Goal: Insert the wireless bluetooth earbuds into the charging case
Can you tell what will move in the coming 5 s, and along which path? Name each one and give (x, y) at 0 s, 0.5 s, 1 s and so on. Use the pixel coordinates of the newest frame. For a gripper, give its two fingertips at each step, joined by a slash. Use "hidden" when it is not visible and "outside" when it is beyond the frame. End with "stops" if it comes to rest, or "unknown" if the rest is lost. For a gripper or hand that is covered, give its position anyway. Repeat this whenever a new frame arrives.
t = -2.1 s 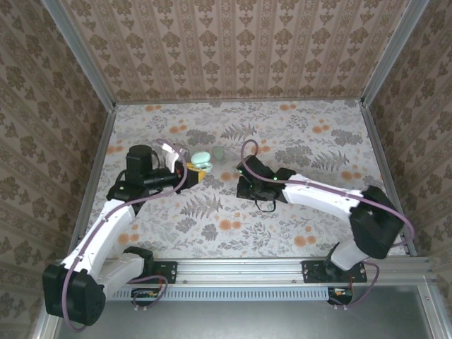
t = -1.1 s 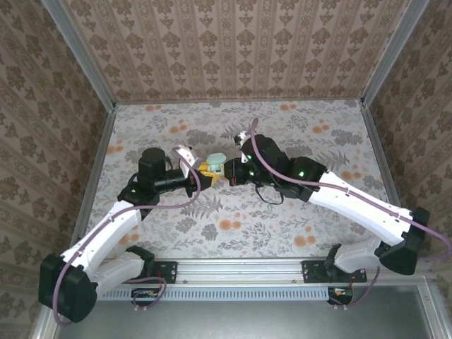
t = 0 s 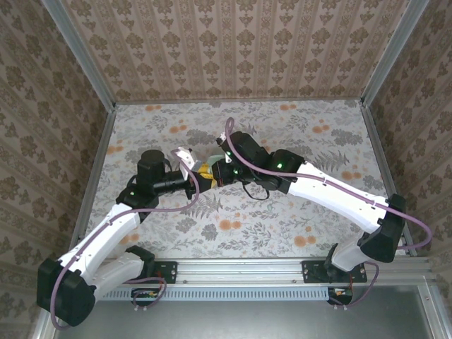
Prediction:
robot's right gripper: (215, 171)/(216, 171) (214, 173)/(215, 172) (212, 173)/(217, 172) (212, 172)/(216, 171) (211, 172)/(217, 170) (214, 167)/(222, 165) (244, 164)/(253, 164) (268, 202)/(274, 202) (269, 215)/(269, 215) (270, 200)/(271, 200) (266, 204)/(271, 201)

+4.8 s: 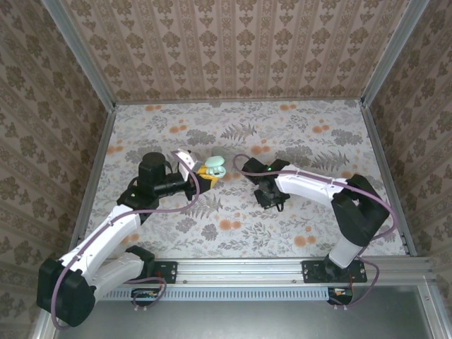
robot's right gripper: (269, 203)/(275, 201) (266, 204)/(272, 201) (266, 206)/(272, 202) (267, 208)/(272, 205) (268, 207)/(270, 206) (262, 193)/(263, 192) (252, 180)/(253, 180) (232, 173)/(233, 172) (228, 172)/(229, 172) stops

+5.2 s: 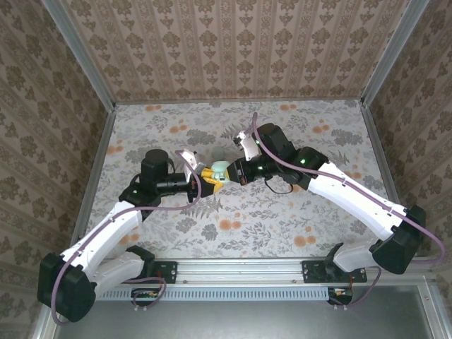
mint green charging case 1: (221, 172) (221, 173) (222, 171) (224, 168) (225, 169) (224, 170) (223, 167) (242, 162) (275, 155) (270, 157) (272, 162)
robot's left gripper: (219, 177)/(221, 183) (219, 179)/(220, 184) (219, 177)/(221, 182) (222, 175)/(223, 180) (222, 174)/(224, 180) (222, 170)/(224, 176) (221, 168)/(223, 173) (217, 163)/(225, 180) (204, 159)/(218, 176) (199, 160)/(214, 175) (198, 161)/(213, 174)
robot's right gripper: (227, 174)/(228, 173) (223, 176)/(230, 173) (231, 171)/(240, 168) (241, 148)/(252, 149) (223, 155)/(234, 159) (225, 164)/(234, 169) (222, 162)/(225, 165) (231, 153)/(234, 156) (275, 150)/(278, 154) (269, 154)/(274, 158) (273, 155)/(283, 162)

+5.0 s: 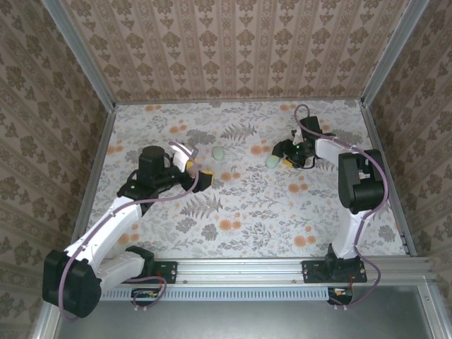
mint green charging case 2: (218, 153) (218, 153) (218, 153) (218, 153) hidden hidden hidden (254, 198) hidden hidden hidden
robot's left gripper: (198, 160)/(213, 173) (174, 158)/(192, 160) (169, 170)/(186, 170) (173, 169)/(190, 169) (173, 169)/(190, 169) (180, 173)/(196, 174) (200, 175)/(216, 179) (213, 176)/(230, 182) (240, 189)/(258, 199) (244, 197)/(261, 207) (245, 200)/(252, 205)
robot's right gripper: (273, 155)/(283, 162) (238, 150)/(252, 151) (210, 146)/(226, 145) (215, 154)/(228, 152) (218, 154)/(225, 152) (233, 158)/(241, 158) (257, 197)/(266, 197) (251, 187)/(266, 193) (280, 184)/(293, 192) stops

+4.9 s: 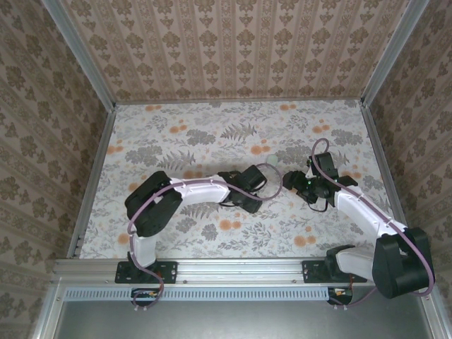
mint green charging case 2: hidden hidden (246, 183) (243, 182) (240, 181) (235, 167) (231, 157) (230, 154) stops
robot's left gripper: (246, 199)/(255, 205) (246, 191)/(250, 197) (243, 184)/(246, 192) (242, 186)/(244, 194) (232, 170)/(238, 189) (215, 165)/(226, 182) (220, 153)/(229, 169) (225, 150)/(230, 163) (224, 147)/(229, 159) stops
robot's right gripper: (284, 183)/(296, 192) (271, 179)/(281, 186) (250, 175)/(260, 180) (243, 183)/(249, 186) (240, 179)/(243, 182) (237, 159)/(239, 163) (232, 150)/(233, 155) (231, 150)/(231, 155) (231, 147)/(231, 152) stops

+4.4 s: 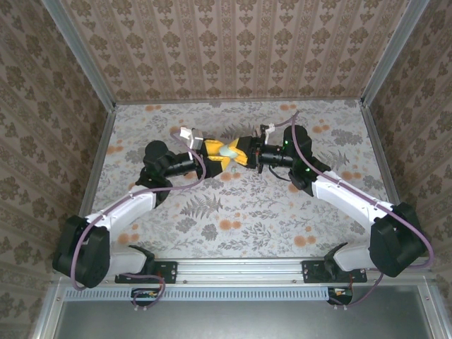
mint green charging case 2: (229, 151) (228, 151) (227, 150) (227, 150) (227, 150) (227, 150) (221, 157) (215, 164) stops
robot's left gripper: (225, 147)/(229, 159) (226, 148)/(229, 158) (226, 147)/(229, 159) (226, 147)/(229, 158) (226, 146)/(229, 158) (227, 150)/(229, 156) (218, 158)/(219, 165) (214, 166)/(214, 173) (215, 167)/(216, 174) (218, 172)/(218, 179) (218, 171)/(218, 178)
robot's right gripper: (229, 148)/(230, 152) (228, 148)/(228, 153) (227, 147)/(228, 152) (227, 146)/(228, 151) (227, 146)/(228, 151) (227, 144)/(229, 153) (246, 145)/(254, 144) (226, 175)/(235, 160) (221, 170)/(231, 157) (224, 156)/(236, 146) (224, 154)/(237, 147)

